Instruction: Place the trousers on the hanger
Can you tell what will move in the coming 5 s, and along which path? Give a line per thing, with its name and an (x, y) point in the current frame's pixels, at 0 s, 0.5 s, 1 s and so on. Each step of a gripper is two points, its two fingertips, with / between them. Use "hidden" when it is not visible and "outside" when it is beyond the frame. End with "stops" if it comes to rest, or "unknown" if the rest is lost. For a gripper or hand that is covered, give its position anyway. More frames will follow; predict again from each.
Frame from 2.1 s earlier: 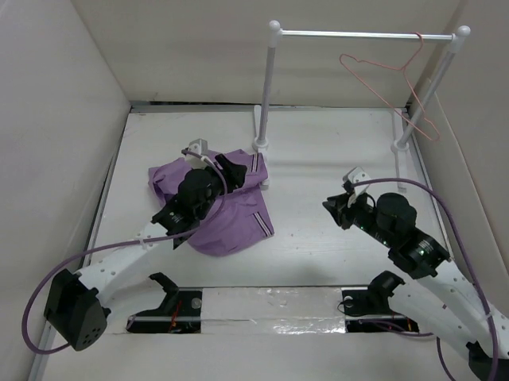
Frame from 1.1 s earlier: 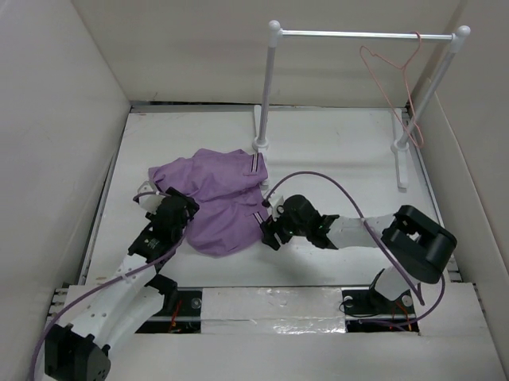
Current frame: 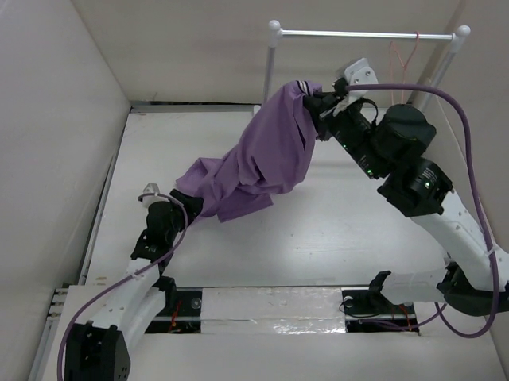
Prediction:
purple trousers: (256, 155) (252, 160) (240, 151) (239, 165) (266, 196) (273, 197) (271, 197) (263, 182) (260, 177) (262, 179) (266, 179)
robot's left gripper: (189, 211)/(201, 199) (205, 209)/(209, 206) (173, 132)/(175, 130) (183, 89)/(194, 80) (188, 168)/(199, 162) (186, 218)/(203, 205) (190, 220)/(192, 218) (182, 103)/(184, 101) (180, 173)/(198, 164) (179, 193)/(188, 185) (185, 186)/(187, 185)
robot's right gripper: (303, 93)/(304, 93) (289, 110)/(289, 109) (315, 115)/(315, 114) (338, 141)/(339, 140) (360, 150)/(361, 150) (359, 151)/(360, 151) (359, 154)/(360, 154) (358, 159)/(359, 159) (359, 166)/(359, 166) stops

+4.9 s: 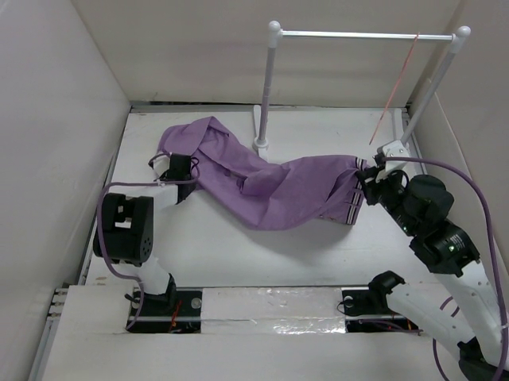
purple trousers: (262, 179) (275, 179) (275, 181) (266, 191) (266, 204) (266, 209) (266, 210) (266, 210) (266, 210) (266, 205) (265, 210)
robot's left gripper: (186, 189)/(188, 187) (152, 123)/(154, 121) (108, 129)/(109, 126) (94, 160)/(95, 157) (87, 180)/(100, 158) (181, 162)/(185, 160) (172, 182)/(183, 175) (166, 174)/(176, 169) (170, 174)/(174, 172) (146, 109)/(148, 107) (126, 104)/(128, 102)
robot's right gripper: (359, 168)/(360, 168) (381, 157)/(382, 156) (427, 149)/(428, 149) (407, 189)/(408, 189) (408, 197)/(438, 203) (388, 187)/(388, 187) (332, 208)/(332, 208) (320, 208)/(324, 205) (307, 210)/(314, 206) (285, 234)/(295, 223) (279, 267)/(286, 257)

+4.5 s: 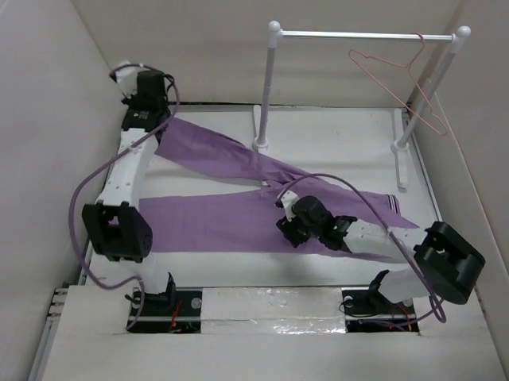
purple trousers: (266, 205) (265, 210) (263, 216) (262, 220) (262, 220) (259, 221) (247, 225) (247, 225) (252, 222) (265, 218) (270, 218)
robot's left gripper: (146, 109)/(148, 107) (126, 104)/(128, 102) (133, 134)/(151, 124) (262, 163)/(281, 164) (325, 183)/(346, 195) (334, 217)/(336, 219) (322, 221)/(324, 223) (323, 222)/(328, 226) (310, 209)/(327, 222) (281, 220)/(300, 229) (234, 210)/(255, 206)
robot's right gripper: (285, 234)/(295, 224) (279, 267)/(286, 257) (311, 225)/(312, 224) (350, 193)/(360, 191) (369, 185)/(381, 183) (380, 189)/(380, 189) (369, 204)/(391, 210) (368, 201)/(379, 205) (381, 181)/(381, 181) (402, 163)/(402, 163) (409, 150)/(409, 150)

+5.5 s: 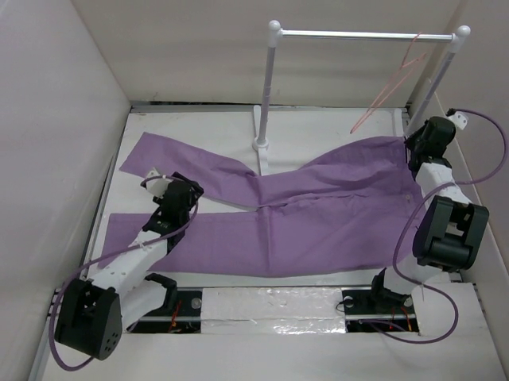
robot's left gripper: (184, 194)/(195, 182) (154, 181)/(161, 166) (131, 176)/(140, 164) (136, 178)/(145, 167) (138, 171)/(139, 169) (116, 174)/(118, 172) (115, 185)/(126, 171) (148, 149)/(154, 144) (163, 151)/(168, 146) (164, 159)/(171, 151) (132, 205)/(133, 203)
robot's right gripper: (416, 136)/(416, 136) (367, 155)/(367, 155) (320, 180)/(320, 180) (299, 195)/(299, 195) (304, 190)/(304, 190) (307, 191)/(308, 190) (282, 203)/(282, 203) (230, 239)/(234, 231) (221, 222)/(225, 217) (227, 212)/(234, 204) (242, 207)/(242, 207)

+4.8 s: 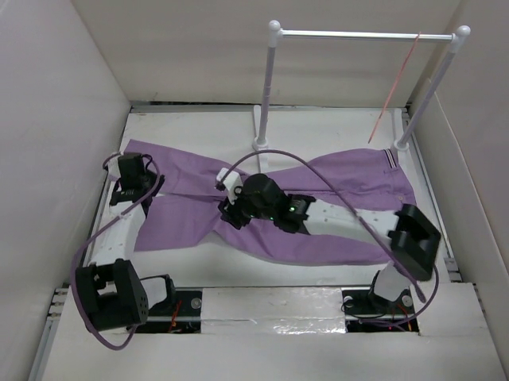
purple trousers: (277, 205) (274, 204) (274, 204) (274, 203) (274, 204) (273, 204) (271, 205) (267, 203) (264, 202) (263, 202) (281, 207)
robot's left gripper: (158, 180)/(160, 177) (118, 243)/(119, 234) (116, 257)/(117, 240) (117, 243)/(118, 241) (81, 179)/(82, 176) (96, 176)/(98, 173) (134, 164)/(136, 163) (138, 170)/(140, 169) (142, 170)/(145, 169) stops
robot's right gripper: (223, 216)/(228, 207) (264, 197)/(264, 197) (263, 199)/(263, 199) (263, 199)/(263, 199) (282, 197)/(290, 191) (370, 190)/(385, 195) (384, 194)/(393, 201) (361, 176)/(370, 181) (398, 206)/(411, 219) (395, 212)/(402, 219) (430, 199)/(430, 199)

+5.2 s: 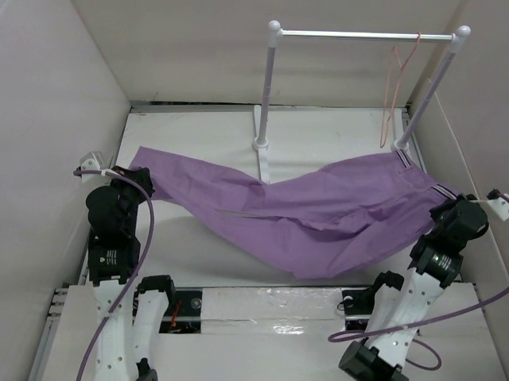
purple trousers: (293, 210) (285, 211) (275, 202) (262, 187) (269, 183) (273, 181) (274, 180) (274, 180) (276, 180) (281, 177) (274, 171)
robot's left gripper: (145, 169)/(147, 167) (127, 183)/(129, 181) (117, 198)/(118, 196) (81, 187)/(82, 185) (93, 171)/(95, 170) (109, 156)/(118, 147) (130, 182)/(133, 178) (141, 208)/(151, 192) (146, 198)/(155, 183) (152, 182)/(153, 180) (132, 163)/(133, 161)
robot's right gripper: (453, 202)/(453, 202) (448, 214)/(448, 214) (440, 175)/(440, 175) (432, 165)/(432, 165) (422, 157)/(422, 157) (418, 136)/(430, 146) (387, 150)/(387, 150) (372, 175)/(390, 182) (388, 202)/(400, 213) (392, 202)/(392, 202) (400, 186)/(400, 186)

